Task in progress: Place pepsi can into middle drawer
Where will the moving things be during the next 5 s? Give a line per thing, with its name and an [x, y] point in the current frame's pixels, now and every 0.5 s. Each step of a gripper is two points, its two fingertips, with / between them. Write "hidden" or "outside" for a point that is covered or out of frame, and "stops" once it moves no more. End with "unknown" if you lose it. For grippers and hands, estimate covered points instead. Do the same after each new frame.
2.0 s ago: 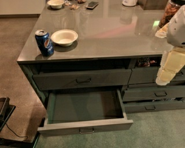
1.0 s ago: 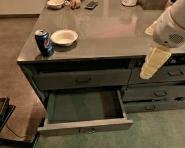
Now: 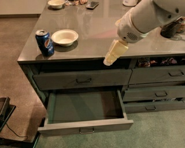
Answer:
robot gripper: [106, 64]/[115, 24] [103, 63]/[113, 24] [92, 58]/[101, 21] [78, 52]/[87, 18] [70, 50]/[79, 18] [64, 51]/[74, 19] [59, 51]/[69, 20] [54, 52]/[63, 23] [49, 53]/[57, 25] [44, 53]/[52, 26] [40, 53]/[48, 26]

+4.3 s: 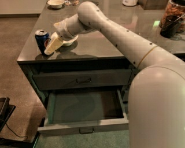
blue pepsi can: [45, 43] [45, 43] [45, 43] [44, 43] [43, 43] [42, 43] [42, 43] [41, 44] [41, 45] [39, 45] [36, 45]
robot gripper: [46, 53]/[54, 25] [42, 53]/[50, 26] [37, 53]/[45, 26] [34, 53]/[42, 28] [32, 53]/[40, 30] [32, 51]/[39, 33] [32, 50]/[38, 35] [32, 50]/[38, 35] [32, 48]/[37, 35] [29, 49]/[35, 35] [25, 51]/[31, 35]

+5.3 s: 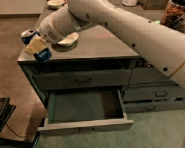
blue pepsi can: [36, 45] [38, 60] [42, 71] [47, 80] [51, 90] [64, 94] [70, 98] [74, 102] [78, 104] [80, 105] [83, 105]
robot gripper: [25, 51]/[31, 35] [26, 66]/[32, 50] [30, 77]/[36, 61] [36, 87]/[42, 70] [41, 97]/[47, 79] [55, 101]/[59, 85] [62, 105]/[65, 90] [67, 109]/[70, 95] [71, 112]/[73, 98] [73, 112]/[76, 100] [76, 112]/[78, 99]

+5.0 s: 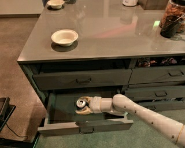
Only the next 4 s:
blue pepsi can: [83, 105] [85, 103] [85, 102] [85, 102] stops
robot gripper: [76, 112]/[78, 99] [79, 109]/[81, 98] [80, 108]/[82, 97] [79, 107]/[82, 97] [79, 107]/[81, 97] [79, 107]/[81, 97] [79, 107]/[81, 96] [79, 109]/[82, 94] [81, 115]/[85, 90]

